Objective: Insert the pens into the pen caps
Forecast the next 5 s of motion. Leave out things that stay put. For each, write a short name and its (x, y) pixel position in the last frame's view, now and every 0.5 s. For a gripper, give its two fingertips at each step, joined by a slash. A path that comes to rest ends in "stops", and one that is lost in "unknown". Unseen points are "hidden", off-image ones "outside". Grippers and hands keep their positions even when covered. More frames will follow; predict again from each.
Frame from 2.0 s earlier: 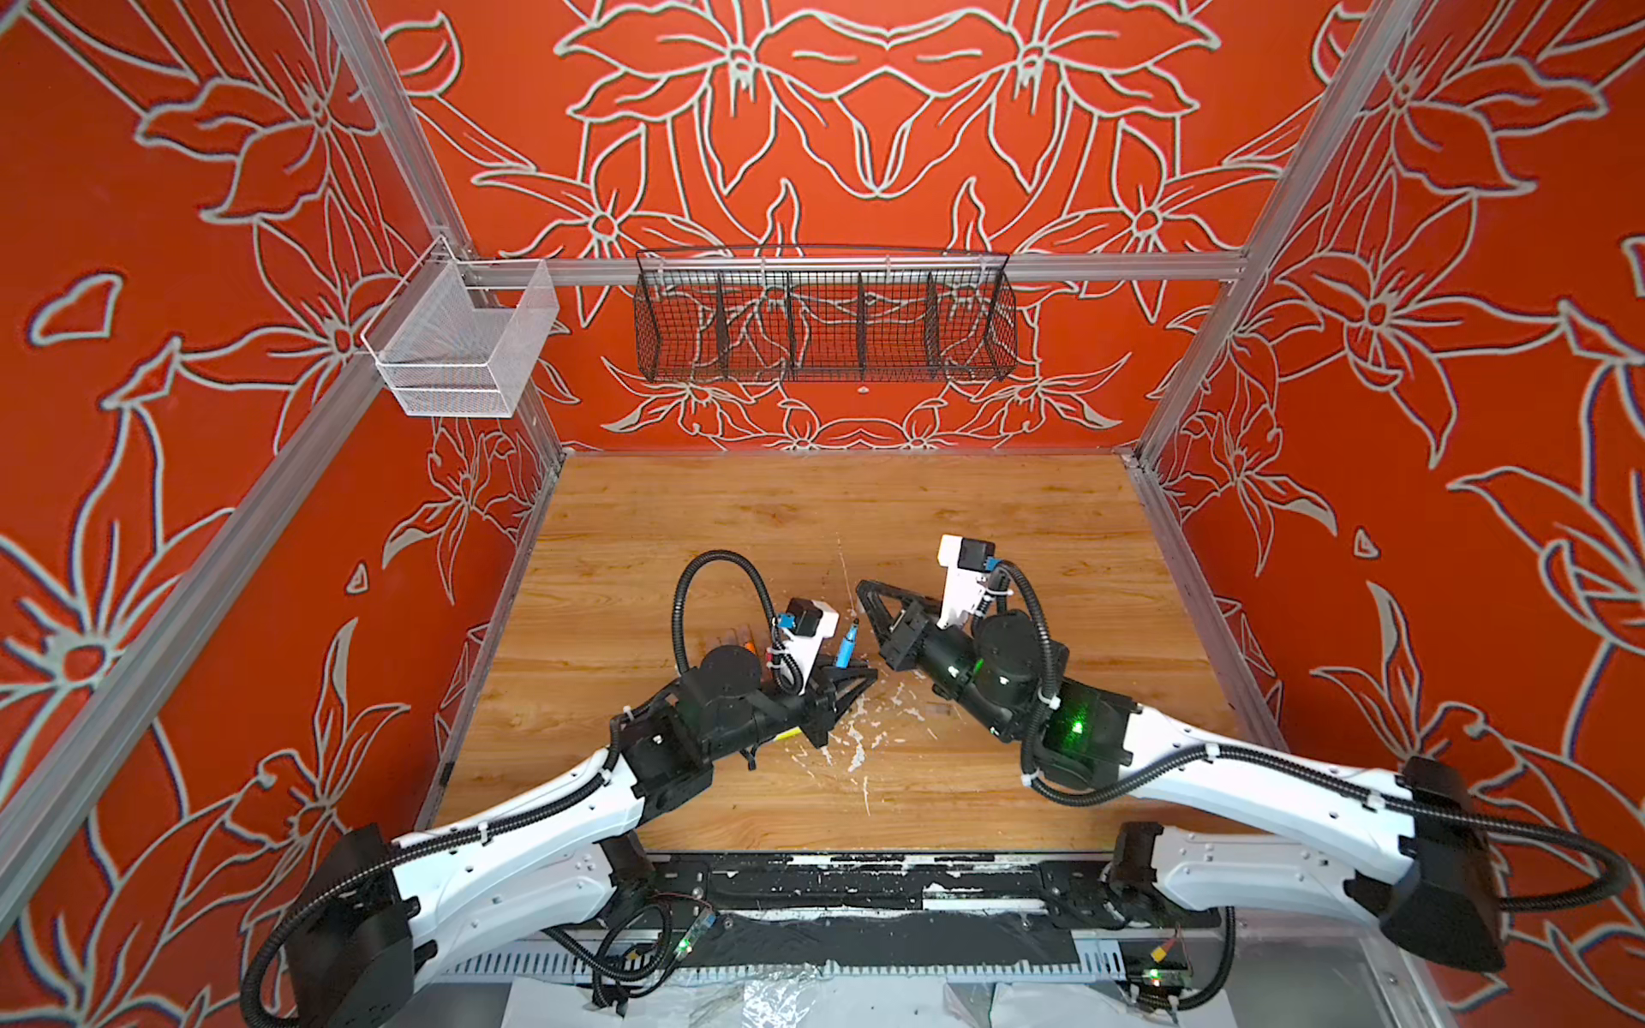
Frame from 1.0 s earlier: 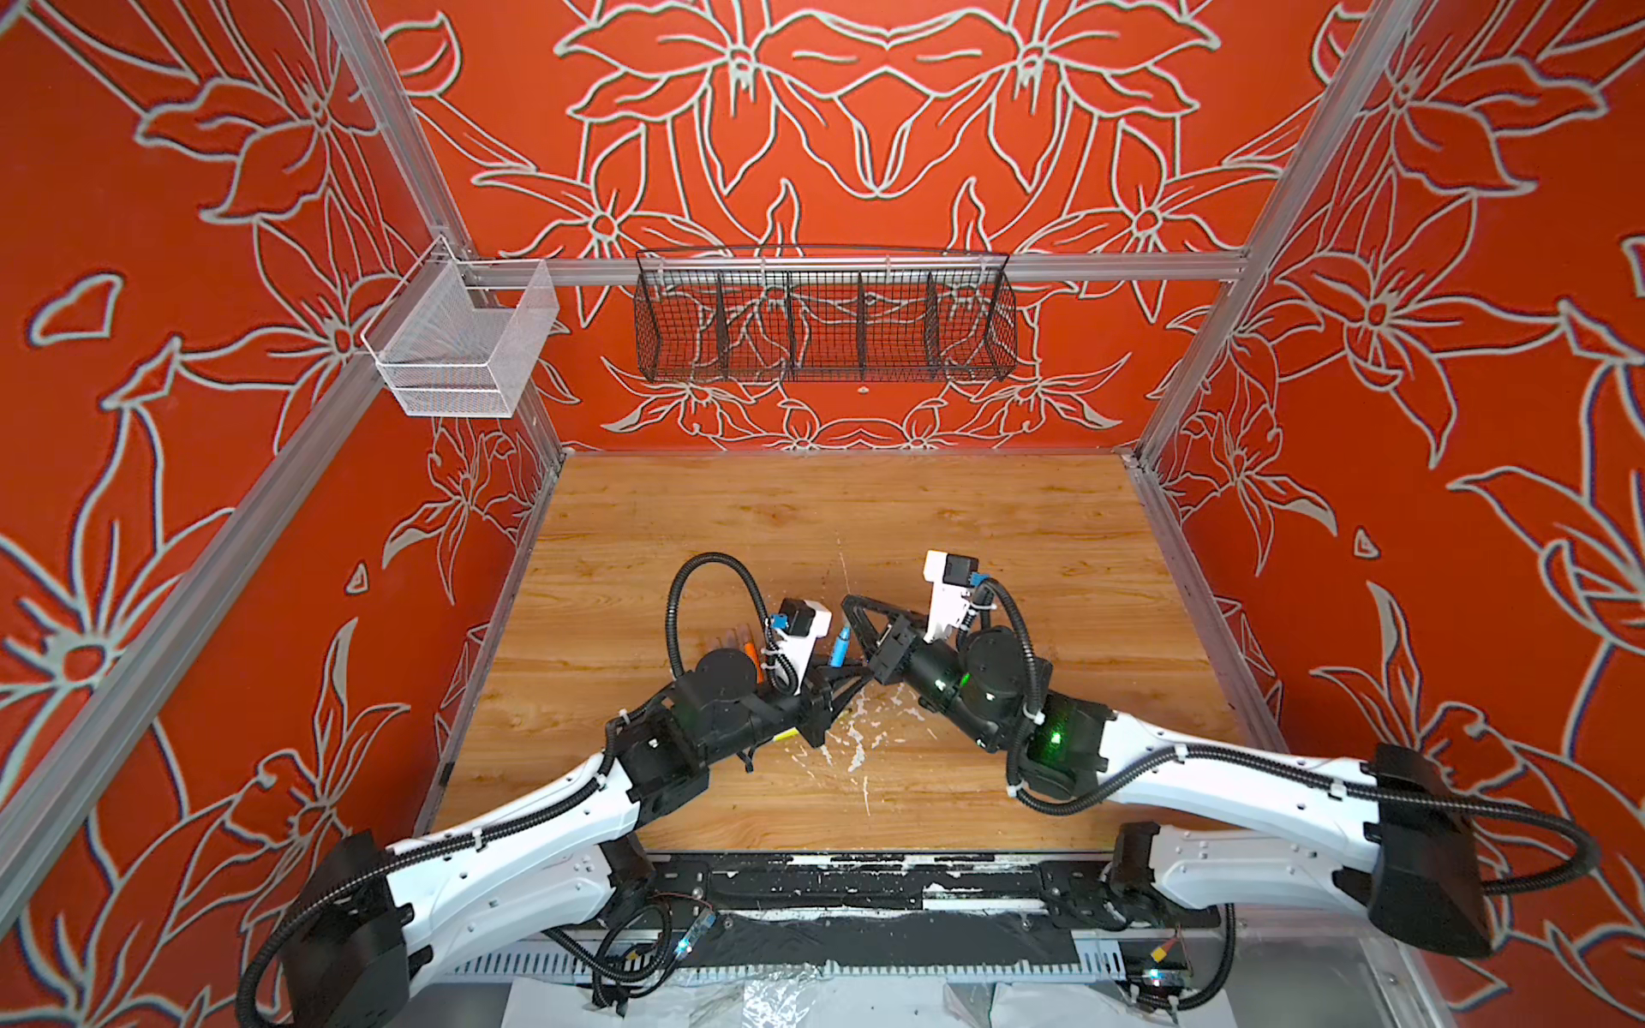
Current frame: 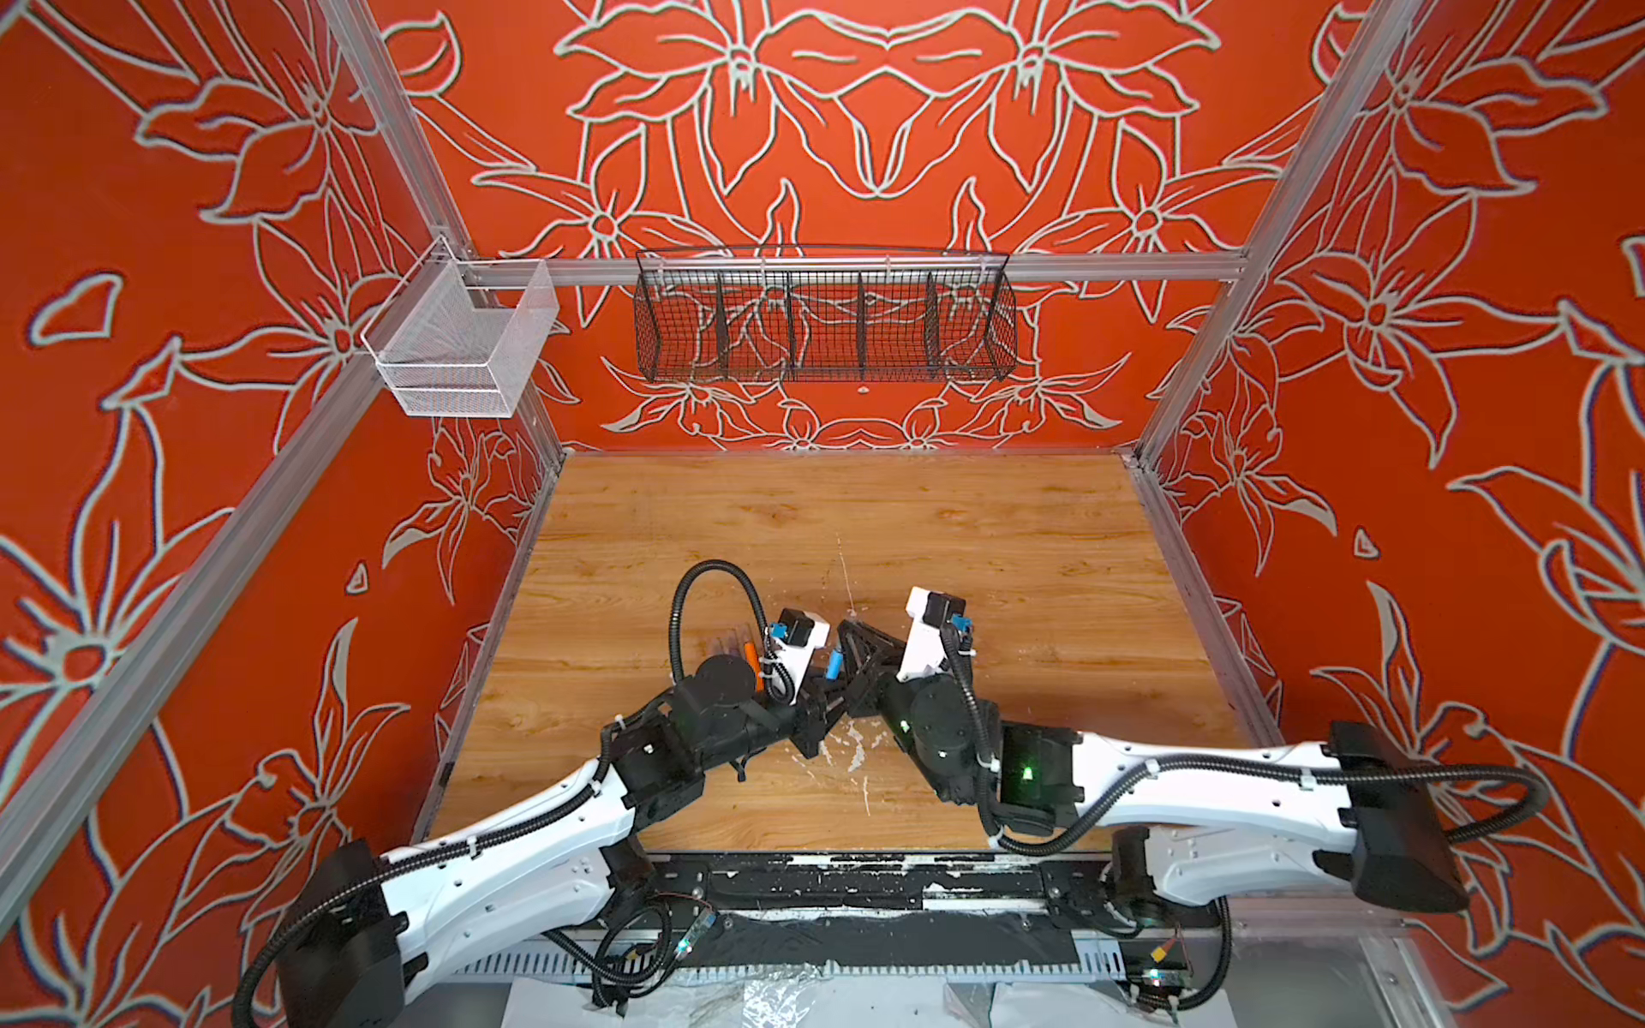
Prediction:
blue pen: (830, 671) (828, 656) (830, 657) (827, 657) (823, 654) (819, 640) (818, 638) hidden hidden hidden hidden
clear pen cap: (843, 635) (841, 617) (842, 619) (837, 621) (835, 618) (833, 603) (835, 600) hidden hidden hidden hidden
left gripper: (846, 686)/(853, 696) (851, 663)/(861, 674) (853, 665)/(860, 675) (847, 665)/(855, 676) (842, 664)/(850, 677) (836, 655)/(843, 667) (837, 652)/(845, 664) (815, 654)/(826, 664) (796, 663)/(817, 671) (802, 668)/(830, 676) (804, 665)/(834, 672)
right gripper: (838, 627)/(846, 619) (846, 630)/(876, 625) (831, 615)/(852, 607) (820, 607)/(832, 598) (820, 604)/(830, 597) (821, 596)/(832, 588) (826, 605)/(840, 595) (911, 632)/(943, 624) (1012, 647)/(1050, 649) (1046, 653)/(1074, 642) (1039, 649)/(1067, 637)

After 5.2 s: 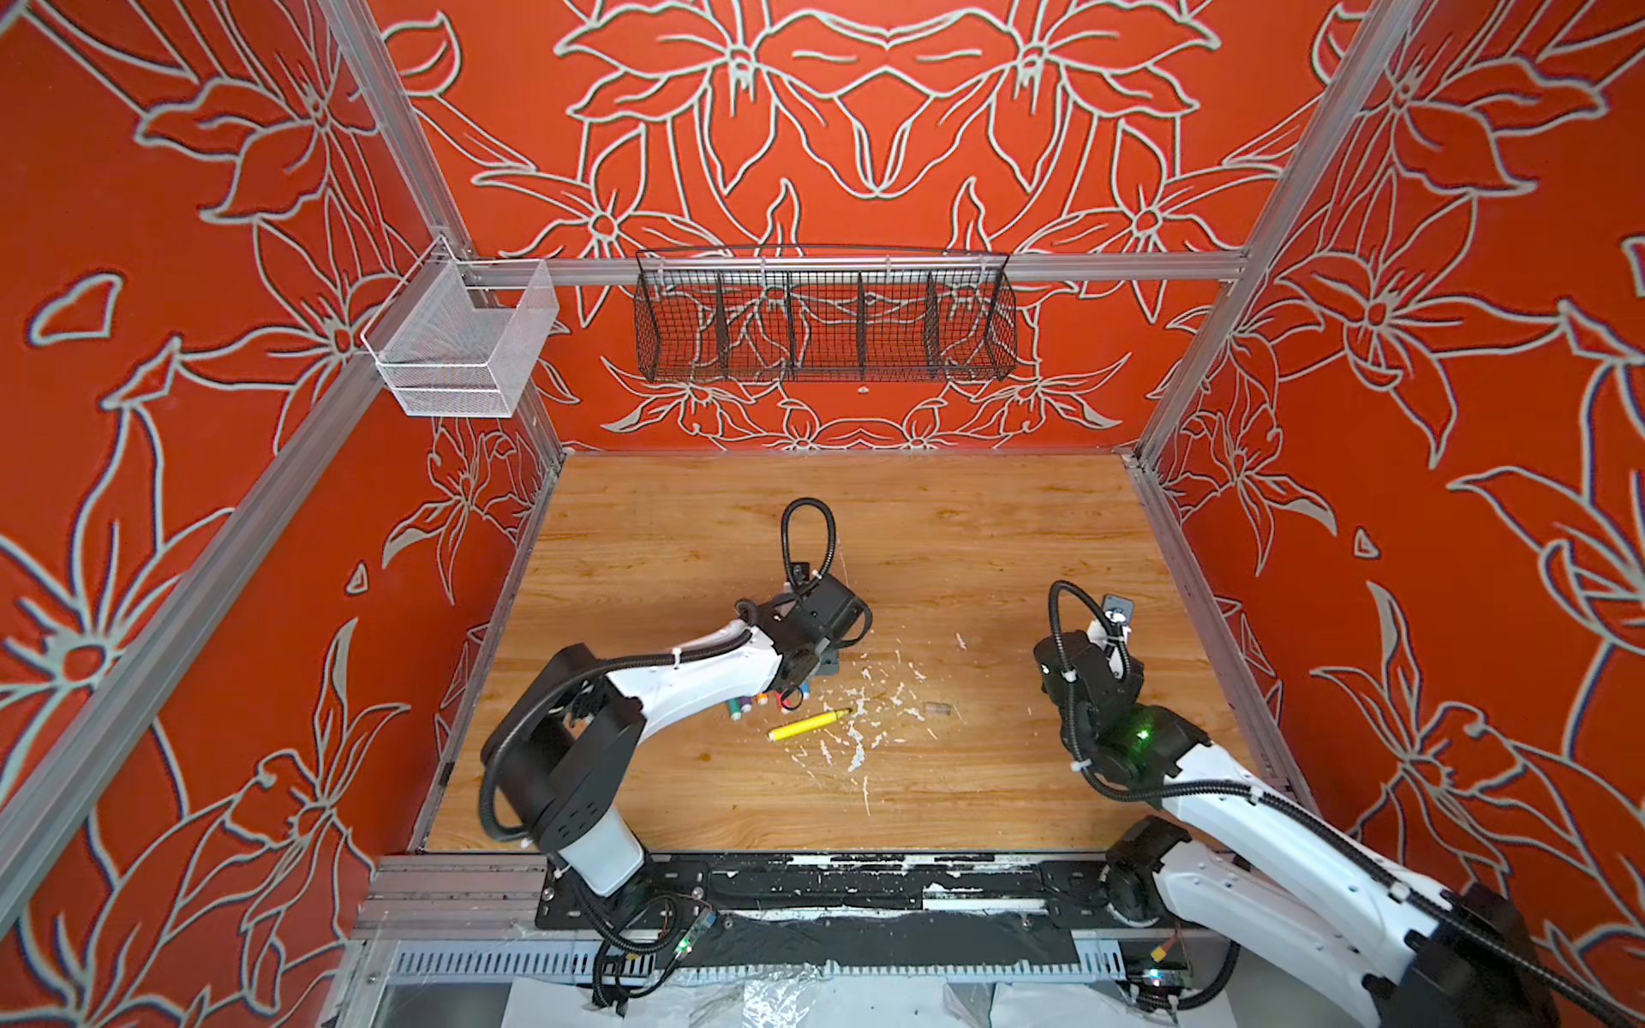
yellow pen: (807, 725) hidden hidden hidden hidden (869, 658) stops
left gripper: (805, 663)/(835, 671) (803, 718)/(819, 744) (803, 735)/(814, 766) (813, 739)/(823, 768) (828, 744)/(838, 768) (847, 703)/(857, 718) (855, 670)/(865, 680) (855, 666)/(865, 676) (864, 666)/(874, 676) (873, 663)/(884, 673) (882, 660)/(894, 671)
right gripper: (1036, 648)/(1064, 635) (1040, 648)/(1068, 635) (1043, 648)/(1071, 635) (1019, 644)/(1044, 637) (972, 631)/(987, 627) (957, 625)/(967, 617) (943, 631)/(952, 624) (909, 636)/(918, 628) (869, 627)/(879, 619) stops

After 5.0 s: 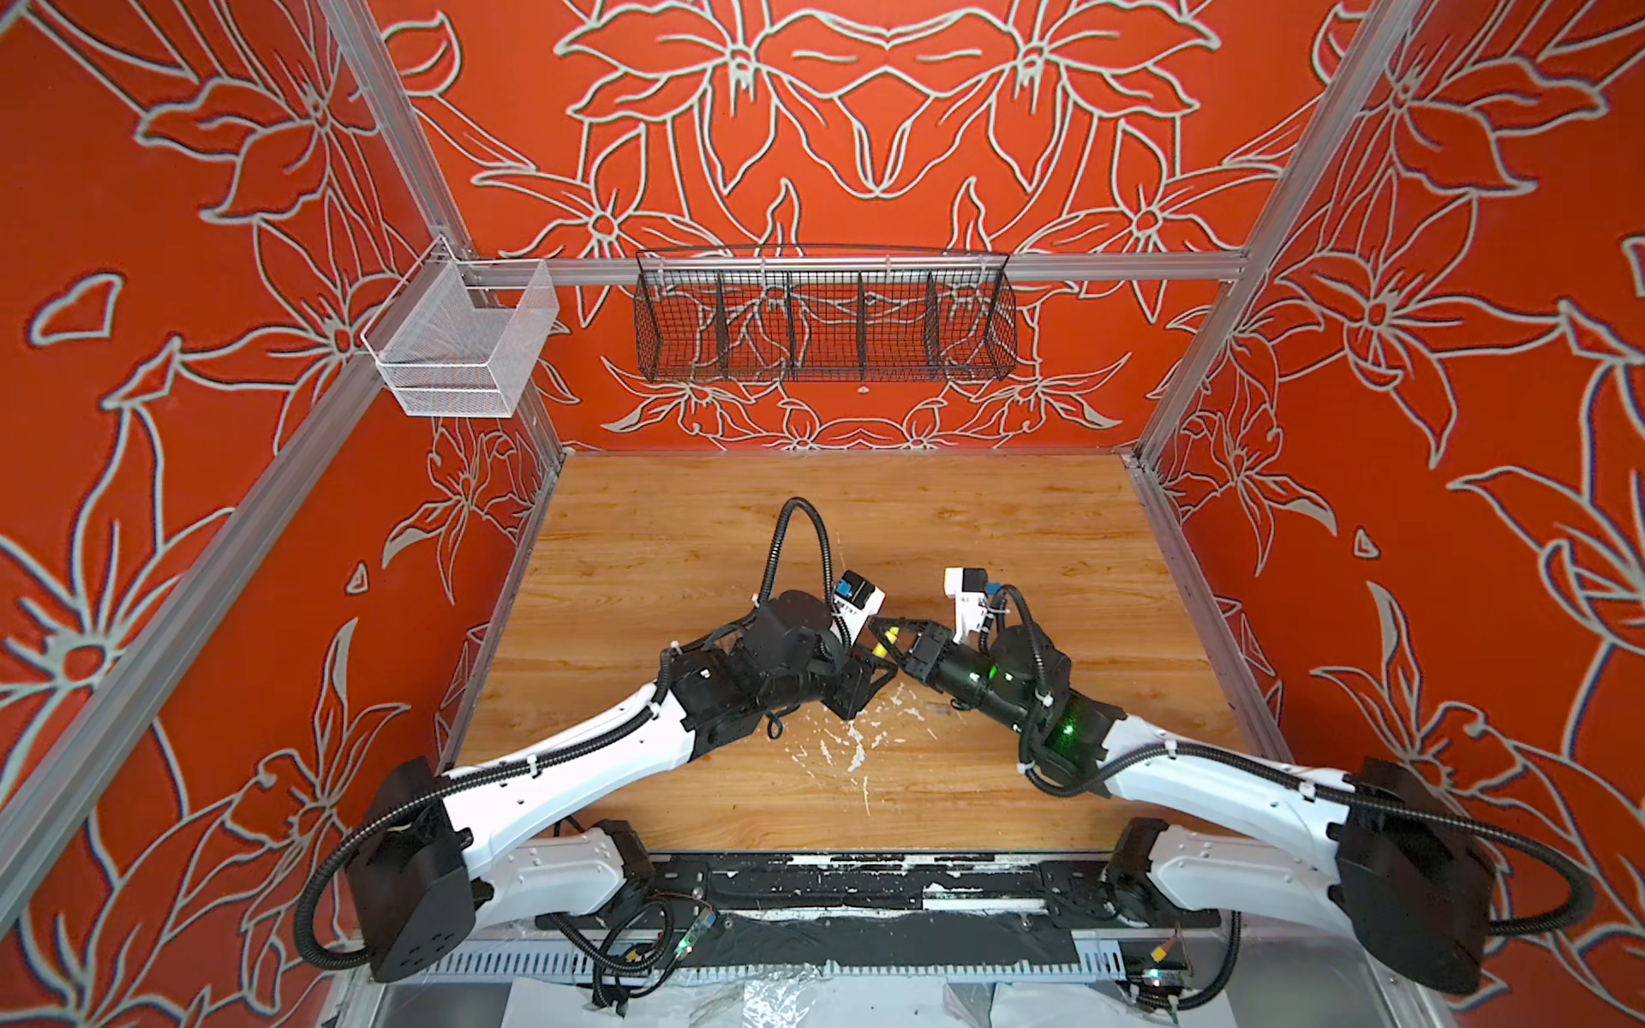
yellow pen: (879, 653) (864, 647) (849, 641) (821, 648) (811, 653) (805, 655) (799, 653) (799, 653) (799, 653) (799, 653) (813, 661)
left gripper: (882, 660)/(894, 671) (866, 658)/(879, 668) (851, 656)/(864, 666) (819, 666)/(832, 674) (807, 669)/(820, 677) (800, 670)/(814, 678) (794, 668)/(810, 676) (794, 668)/(810, 676) (794, 668)/(810, 676) (794, 668)/(810, 676) (812, 677)/(826, 684)
right gripper: (869, 625)/(879, 617) (900, 634)/(911, 626) (932, 643)/(942, 635) (936, 703)/(950, 691) (925, 721)/(942, 709) (916, 714)/(934, 705) (913, 674)/(934, 670) (898, 685)/(918, 684) (898, 704)/(919, 701) (895, 710)/(916, 707) (904, 683)/(919, 679)

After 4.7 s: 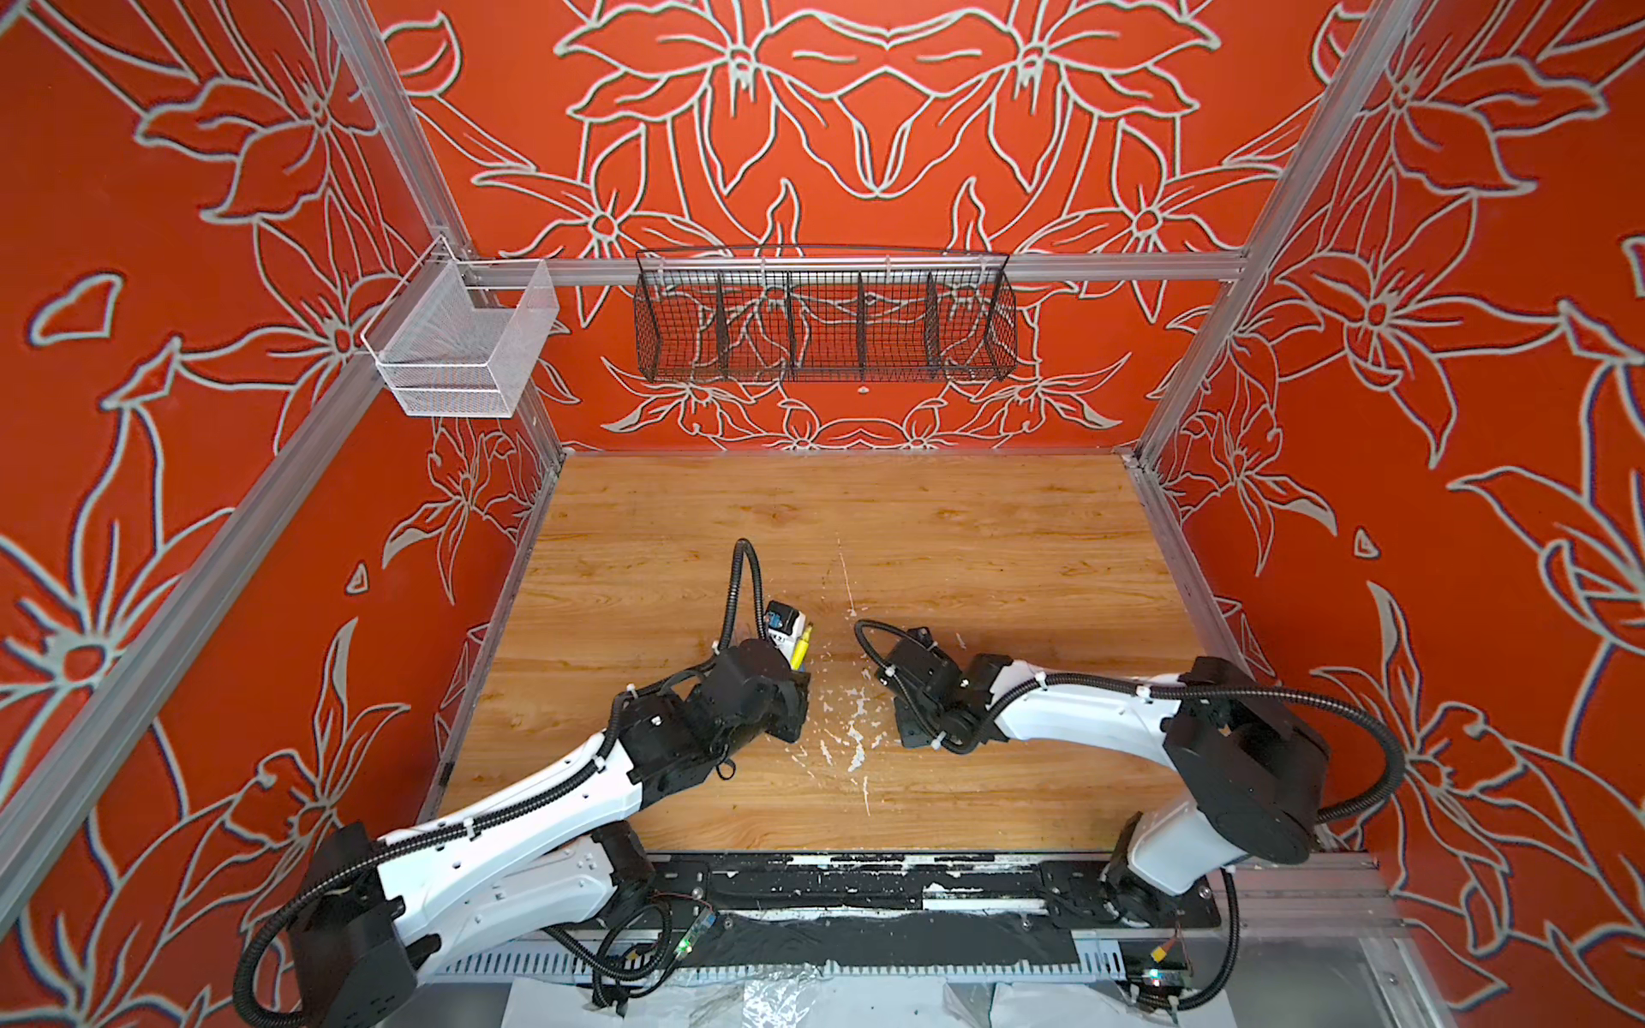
yellow pen: (799, 653) (822, 667) (858, 678) (887, 682) (885, 677) (884, 674) (881, 672) (875, 668) (866, 662) (851, 660) (846, 679)
clear pen cap: hidden hidden hidden (911, 625) (905, 629) (903, 630) (898, 633) (891, 631) (883, 621) (871, 621) (873, 640)
left gripper: (794, 668)/(810, 676) (824, 682)/(838, 690) (866, 695)/(879, 703) (900, 698)/(912, 708) (900, 694)/(910, 703) (898, 692)/(908, 700) (896, 688)/(906, 696) (891, 682)/(902, 691) (883, 673)/(894, 683) (871, 669)/(882, 679) (867, 689)/(877, 699)
right gripper: (894, 712)/(915, 709) (910, 665)/(922, 658) (915, 632)/(923, 624) (906, 616)/(913, 608) (900, 618)/(908, 611) (898, 619)/(905, 612) (893, 624)/(900, 616) (887, 632)/(898, 625) (883, 643)/(899, 637) (912, 659)/(933, 648) (877, 653)/(902, 640)

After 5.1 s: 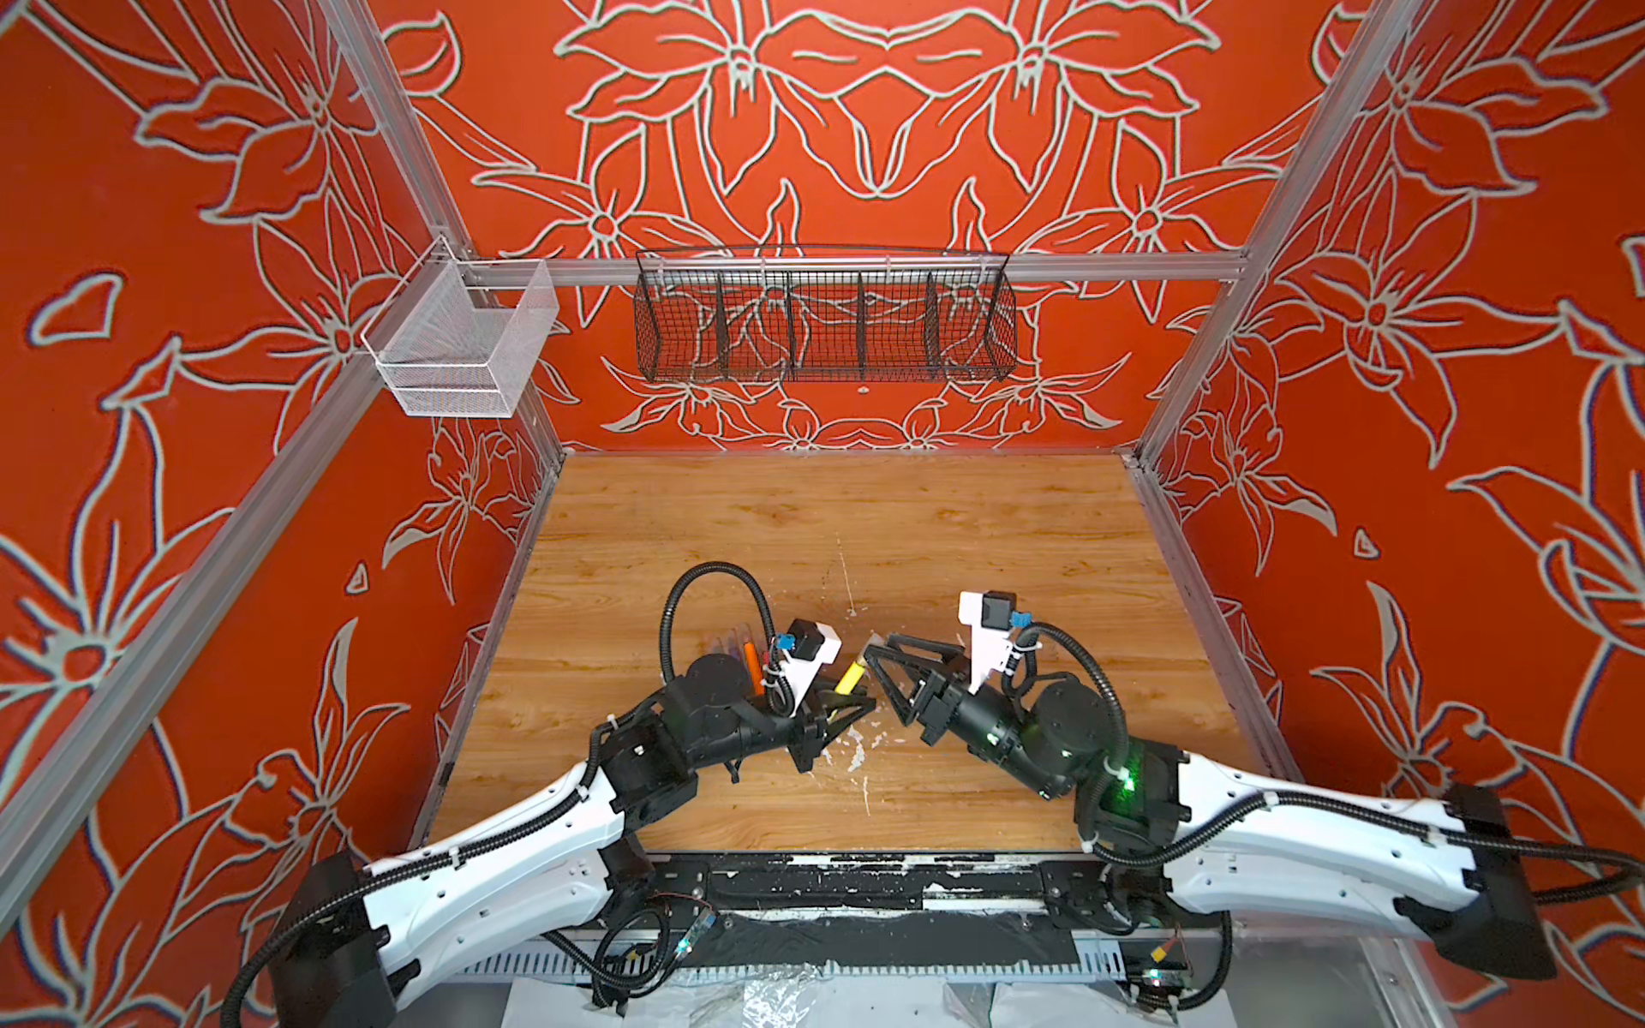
yellow pen: (846, 684) (846, 689) (842, 679) (842, 648) (860, 637) (880, 622) hidden hidden hidden (815, 684) (815, 684)
clear pen cap: (874, 645) (871, 653) (867, 643) (863, 612) (884, 598) (897, 584) hidden hidden hidden hidden (810, 645)
left gripper: (866, 694)/(876, 704) (866, 702)/(876, 709) (863, 689)/(872, 697) (864, 658)/(871, 667) (885, 647)/(894, 659) (891, 633)/(903, 639) (870, 676)/(884, 683) (857, 699)/(872, 707) (848, 691)/(865, 699) (827, 678)/(855, 684) (689, 625)/(738, 617)
right gripper: (866, 650)/(892, 637) (853, 637)/(869, 627) (849, 622)/(859, 614) (849, 588)/(860, 578) (889, 580)/(907, 572) (979, 602)/(1023, 592) (1001, 569)/(1038, 548) (1033, 596)/(1072, 572) (1054, 601)/(1146, 611) (1054, 613)/(1154, 625) (1038, 612)/(1121, 619)

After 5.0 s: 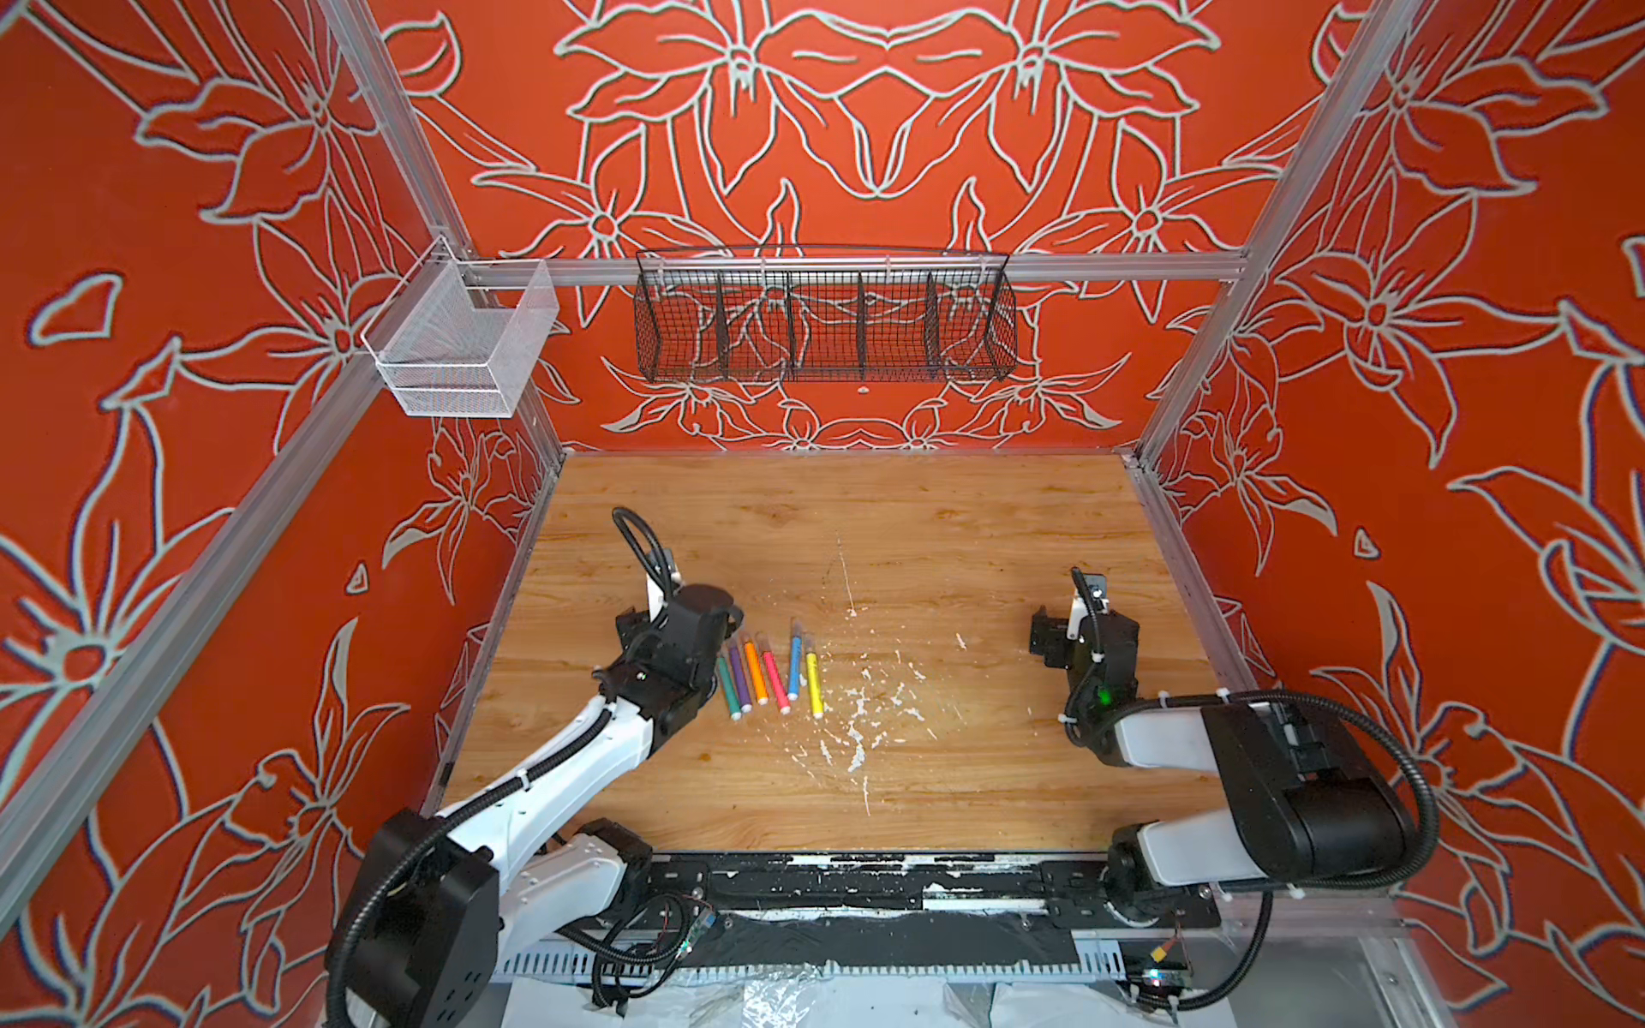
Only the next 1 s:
left gripper: (689, 625)/(738, 617) (643, 614)/(691, 614) (637, 609)/(689, 607)

